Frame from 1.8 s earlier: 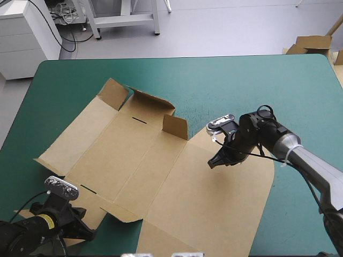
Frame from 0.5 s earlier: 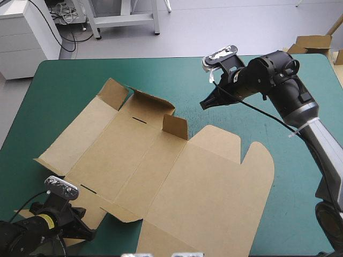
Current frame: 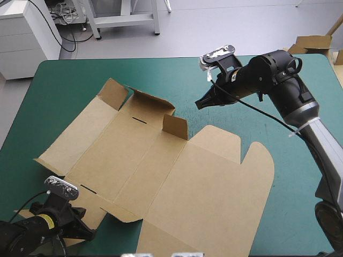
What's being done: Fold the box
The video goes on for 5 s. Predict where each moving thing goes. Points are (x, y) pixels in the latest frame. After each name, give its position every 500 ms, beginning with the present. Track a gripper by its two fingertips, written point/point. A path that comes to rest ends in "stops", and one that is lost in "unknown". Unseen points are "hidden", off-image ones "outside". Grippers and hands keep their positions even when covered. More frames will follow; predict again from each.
brown cardboard box: (155, 178) (155, 178) (155, 178) (155, 178) (155, 178) (155, 178) (155, 178) (156, 177) (161, 173) (167, 168) (170, 170)
right gripper: (200, 107)/(203, 108) (201, 106)/(204, 108) (196, 106)/(202, 108) (191, 105)/(201, 109) (186, 105)/(199, 109) (180, 117)/(191, 117) (174, 128)/(185, 125) (178, 131)/(181, 129) (179, 124)/(181, 122) (180, 118)/(181, 115) (179, 118)/(180, 113)

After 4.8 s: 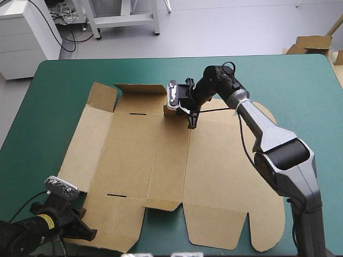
brown cardboard box: (170, 166) (170, 174) (170, 181) (170, 184) stops
left gripper: (94, 235)/(84, 214) (94, 235)/(84, 214) (94, 235)/(84, 214) (94, 235)/(84, 214) (94, 235)/(84, 214) (95, 233)/(84, 214) (97, 229)/(86, 209) (108, 175)/(94, 164) (61, 157)/(50, 161) (24, 147)/(16, 157) (38, 165)/(29, 162)
right gripper: (181, 114)/(181, 111) (177, 123)/(178, 116) (174, 131)/(175, 121) (187, 120)/(191, 108) (211, 97)/(219, 85) (260, 120)/(272, 112) (275, 200)/(289, 193) (274, 200)/(288, 193) stops

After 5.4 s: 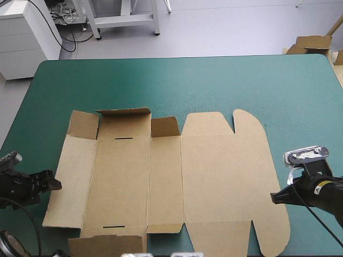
brown cardboard box: (170, 184) (170, 184) (170, 184) (171, 183) (169, 178) (169, 169) (199, 171) (226, 175) (227, 173) stops
left gripper: (61, 186)/(42, 201) (72, 187)/(53, 200) (83, 189)/(64, 199) (78, 192)/(72, 196) (77, 179)/(73, 182) (91, 140)/(88, 141) (147, 119)/(146, 121) (195, 109)/(195, 112) (199, 104)/(199, 107) (202, 101)/(202, 105) (204, 103)/(204, 107)

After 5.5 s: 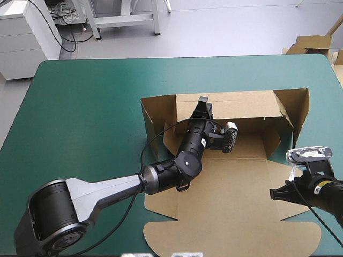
right gripper: (272, 195)/(286, 186) (270, 185)/(278, 175) (282, 130)/(297, 125) (278, 71)/(290, 81) (271, 76)/(278, 85) (287, 87)/(291, 97) (282, 105)/(284, 113) (276, 135)/(277, 139) (271, 140)/(273, 143) (265, 139)/(267, 142) (258, 139)/(260, 142)

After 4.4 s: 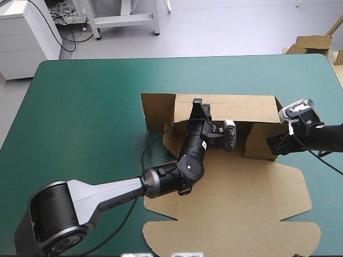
brown cardboard box: (226, 175) (226, 175) (223, 173) (221, 172) (221, 171) (220, 171) (212, 173) (208, 175) (213, 171) (213, 167) (213, 167)
left gripper: (206, 105)/(206, 110) (206, 105)/(206, 110) (203, 104)/(203, 109) (201, 104)/(201, 108) (203, 104)/(202, 114) (216, 110)/(212, 128) (181, 90)/(200, 125) (112, 73)/(130, 100) (95, 94)/(78, 92) (80, 96)/(65, 98) (75, 99)/(62, 105)
right gripper: (266, 139)/(268, 142) (258, 139)/(260, 143) (259, 140)/(262, 132) (259, 140)/(263, 126) (256, 137)/(261, 128) (253, 133)/(258, 131) (253, 131)/(257, 131) (250, 120)/(254, 122) (241, 102)/(246, 105) (237, 89)/(245, 95) (238, 91)/(248, 96)

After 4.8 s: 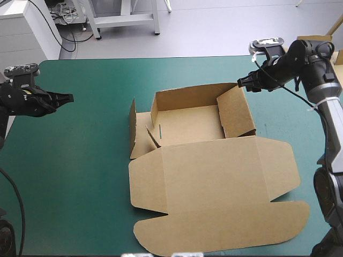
brown cardboard box: (213, 167) (213, 167) (214, 165) (215, 160) (215, 155) (210, 142) (200, 140) (184, 147) (169, 160) (169, 162) (160, 166)
left gripper: (73, 98)/(59, 102) (78, 101)/(66, 108) (81, 102)/(70, 112) (81, 103)/(70, 112) (81, 103)/(70, 112) (90, 104)/(82, 110) (105, 103)/(102, 106) (111, 100)/(109, 103) (116, 101)/(114, 104) (124, 104)/(122, 108) (119, 112)/(117, 116)
right gripper: (239, 84)/(249, 90) (236, 100)/(246, 103) (236, 107)/(245, 108) (240, 100)/(247, 101) (245, 93)/(249, 95) (253, 82)/(257, 84) (247, 80)/(251, 82) (224, 85)/(228, 87) (201, 97)/(205, 98) (201, 98)/(205, 99) (191, 101)/(195, 102)

